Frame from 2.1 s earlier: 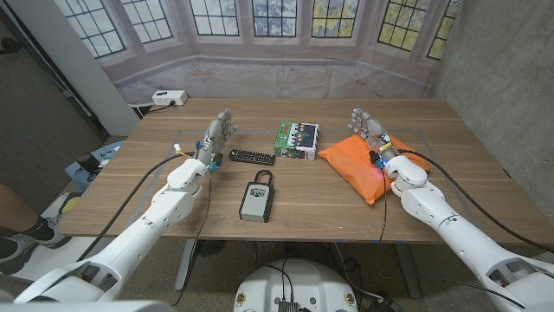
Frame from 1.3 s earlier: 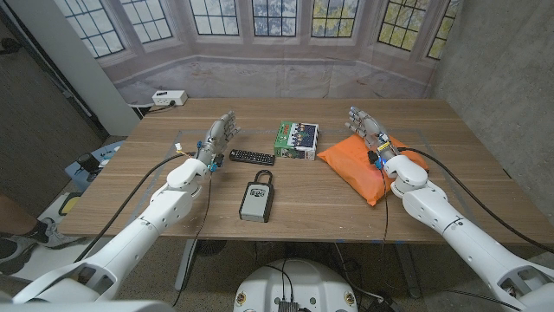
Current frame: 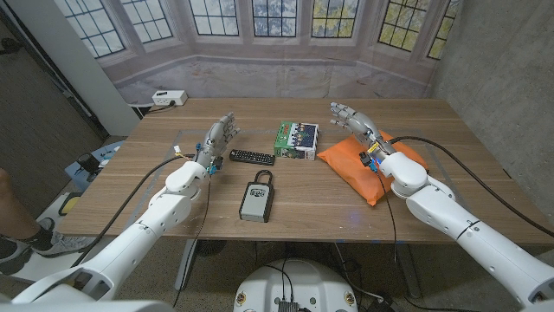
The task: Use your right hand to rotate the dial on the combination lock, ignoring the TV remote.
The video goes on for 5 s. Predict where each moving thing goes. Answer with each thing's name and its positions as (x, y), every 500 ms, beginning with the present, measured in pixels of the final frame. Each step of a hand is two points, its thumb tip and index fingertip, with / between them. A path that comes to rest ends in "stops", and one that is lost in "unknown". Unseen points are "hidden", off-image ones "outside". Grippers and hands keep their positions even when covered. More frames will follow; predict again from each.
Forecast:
right robot hand: (336, 110)/(332, 104) (325, 113)/(322, 106) (314, 118)/(314, 108) (303, 125)/(307, 112) (295, 132)/(302, 117) (290, 142)/(297, 124) (286, 152)/(293, 133) (283, 161)/(289, 141) (279, 169)/(283, 149) (275, 176)/(276, 156) (270, 181)/(271, 161)

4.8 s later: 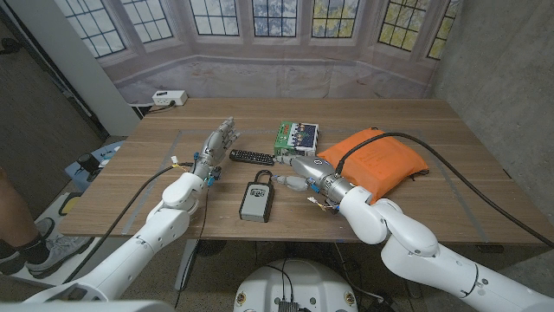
right robot hand: (272, 179)/(273, 159) (267, 184)/(269, 164) (260, 189)/(263, 169) (255, 193)/(257, 173) (254, 197)/(253, 175) (252, 198)/(252, 177) (249, 199)/(251, 178) stops

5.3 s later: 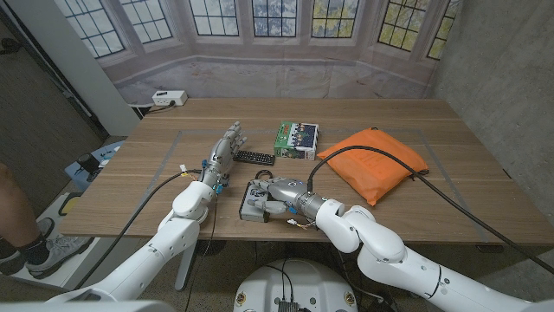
robot's right hand: (249, 192) (254, 200) (253, 202) (253, 205) (253, 208) (253, 209) (254, 205) (254, 202) stops

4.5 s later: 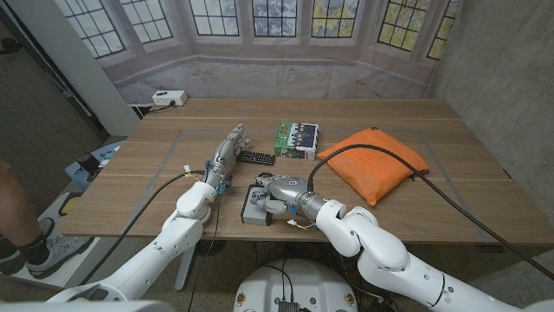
robot's right hand: (255, 197) (256, 199) (256, 200) (257, 202) (257, 203) (257, 204) (257, 207) (255, 211) (255, 211) (253, 208) (254, 202)

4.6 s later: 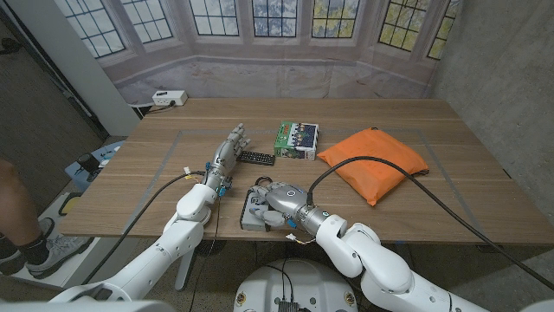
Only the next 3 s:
right robot hand: (250, 211)/(252, 188) (250, 206)/(252, 184) (250, 201)/(252, 181) (250, 196)/(252, 177) (251, 194)/(252, 175) (252, 184)/(253, 165) (260, 165)/(265, 148)

